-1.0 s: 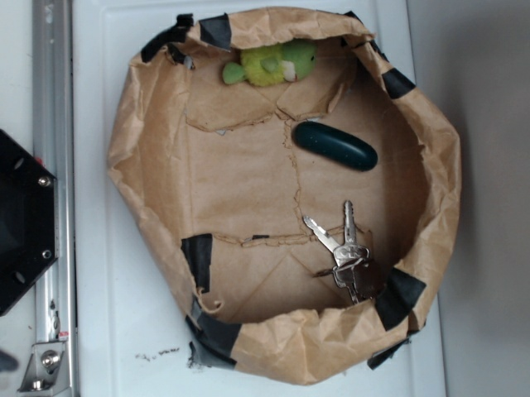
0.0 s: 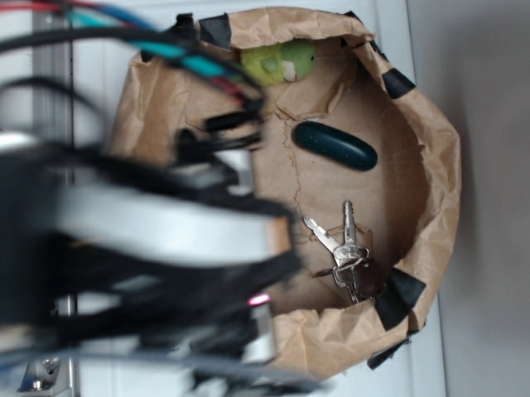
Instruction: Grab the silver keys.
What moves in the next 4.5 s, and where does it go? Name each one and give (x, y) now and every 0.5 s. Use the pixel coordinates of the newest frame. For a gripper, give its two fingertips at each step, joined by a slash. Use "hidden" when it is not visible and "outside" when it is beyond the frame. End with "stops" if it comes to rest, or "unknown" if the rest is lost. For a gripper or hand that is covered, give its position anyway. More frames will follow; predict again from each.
silver keys: (349, 258) (349, 258) (349, 258) (349, 258) (349, 258) (349, 258) (348, 257) (348, 256) hidden (258, 165)
black robot gripper: (242, 178)/(261, 313) (306, 150)/(321, 266) (279, 167)/(295, 270) (296, 193)/(316, 293) (314, 211)/(331, 302) (327, 229)/(340, 292) (330, 248)/(335, 267) (324, 232)/(328, 250) (291, 170)/(296, 189) (255, 153)/(259, 174)

